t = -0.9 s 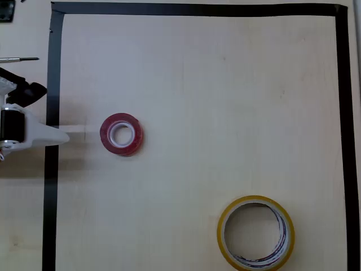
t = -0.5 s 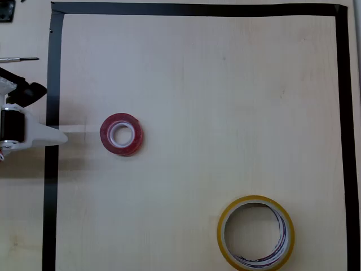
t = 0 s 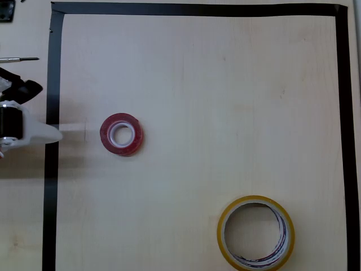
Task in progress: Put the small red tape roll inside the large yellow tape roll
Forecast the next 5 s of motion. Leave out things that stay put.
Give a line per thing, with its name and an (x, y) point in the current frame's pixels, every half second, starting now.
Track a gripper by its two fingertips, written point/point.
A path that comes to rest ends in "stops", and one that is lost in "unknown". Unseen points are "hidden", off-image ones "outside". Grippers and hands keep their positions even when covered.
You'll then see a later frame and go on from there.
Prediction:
small red tape roll: (122, 134) (122, 134) (122, 134) (122, 134) (120, 133) (126, 138) (177, 176) (227, 213) (262, 226) (250, 230) (245, 230)
gripper: (60, 138)/(60, 138) (65, 132)/(65, 132) (92, 139)/(102, 135) (98, 141)/(120, 133) (103, 142)/(110, 139) (108, 142)/(115, 139) (184, 188)/(192, 187) (204, 216)/(211, 216) (242, 234)/(251, 235) (231, 244)/(256, 247) (188, 204)/(216, 203)

